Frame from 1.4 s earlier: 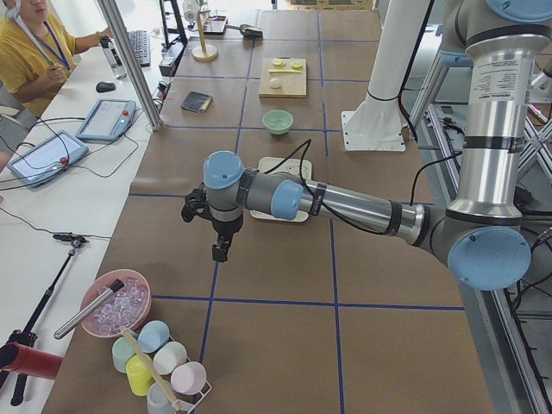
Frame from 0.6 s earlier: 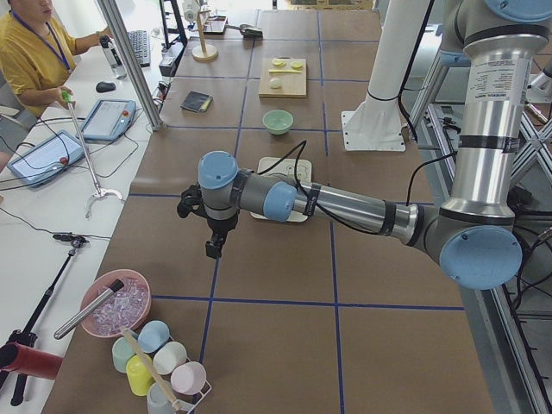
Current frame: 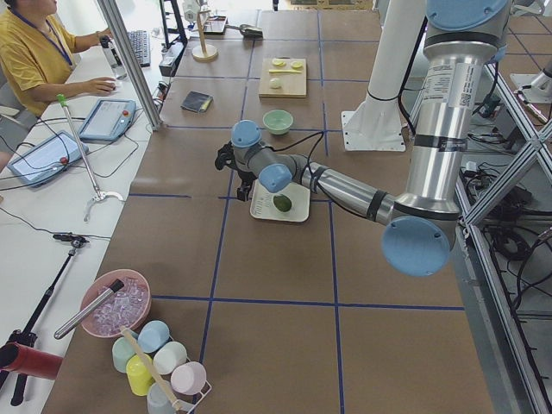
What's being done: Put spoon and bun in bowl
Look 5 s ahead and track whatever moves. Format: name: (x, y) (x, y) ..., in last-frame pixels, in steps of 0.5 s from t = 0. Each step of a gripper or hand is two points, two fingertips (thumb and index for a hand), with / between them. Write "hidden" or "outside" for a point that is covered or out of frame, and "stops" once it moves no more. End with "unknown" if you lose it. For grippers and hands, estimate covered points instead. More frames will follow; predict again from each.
white spoon: hidden hidden hidden (287, 178) (287, 176) (285, 153) hidden hidden hidden hidden hidden
human hand on the right: (107, 36)/(113, 31) (117, 37)/(125, 34) (128, 38)/(138, 37) (133, 38)/(144, 38) (133, 38)/(144, 38) (133, 38)/(144, 37) (131, 39)/(142, 38) (130, 39)/(140, 39) (122, 41)/(130, 39) (111, 43)/(117, 40) (109, 43)/(114, 41)
robot's left gripper: (245, 200)/(256, 180) (265, 176)/(272, 158) (267, 178)/(272, 164) (269, 179)/(273, 168) (271, 177)/(272, 174) (269, 154)/(271, 150) (265, 115)/(265, 111) (261, 111)/(262, 108) (261, 118)/(262, 111) (249, 134)/(256, 118) (239, 150)/(249, 134)
robot's right gripper: (278, 12)/(279, 6) (278, 19)/(277, 13) (278, 20)/(277, 14) (278, 21)/(277, 14) (278, 21)/(277, 14) (277, 22)/(275, 16) (277, 23)/(275, 17) (277, 23)/(275, 17) (275, 28)/(274, 23) (275, 46)/(275, 41) (276, 69)/(277, 63)

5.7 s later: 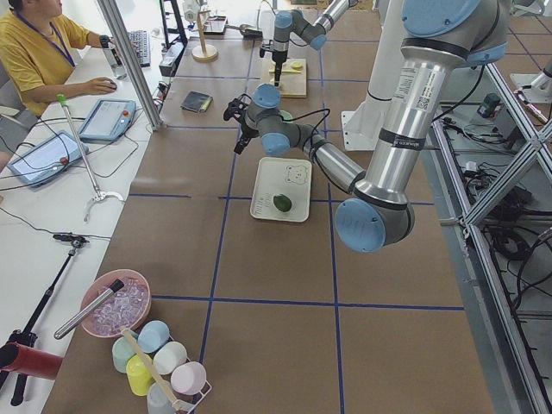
robot's left gripper: (238, 152)/(250, 136) (238, 152)/(250, 136) (236, 152)/(247, 136) (228, 168)/(243, 152) (226, 174)/(242, 158) (226, 174)/(242, 159) (225, 175)/(241, 159) (226, 184)/(243, 169) (207, 208)/(228, 192) (197, 229)/(219, 210) (228, 250)/(242, 224)
robot's right gripper: (277, 87)/(278, 79) (276, 88)/(276, 83) (272, 88)/(273, 84) (274, 99)/(276, 95) (281, 111)/(284, 107) (279, 116)/(282, 112) (278, 115)/(284, 108) (277, 96)/(283, 89) (267, 54)/(270, 47) (267, 24)/(268, 18) (272, 18)/(271, 12)

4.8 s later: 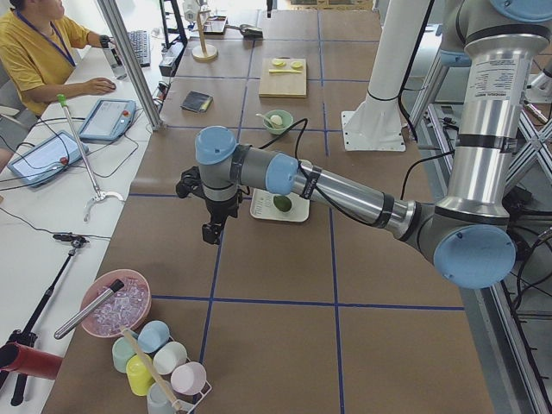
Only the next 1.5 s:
robot's left gripper: (216, 243)/(233, 219) (229, 252)/(244, 226) (228, 255)/(243, 229) (225, 259)/(239, 233)

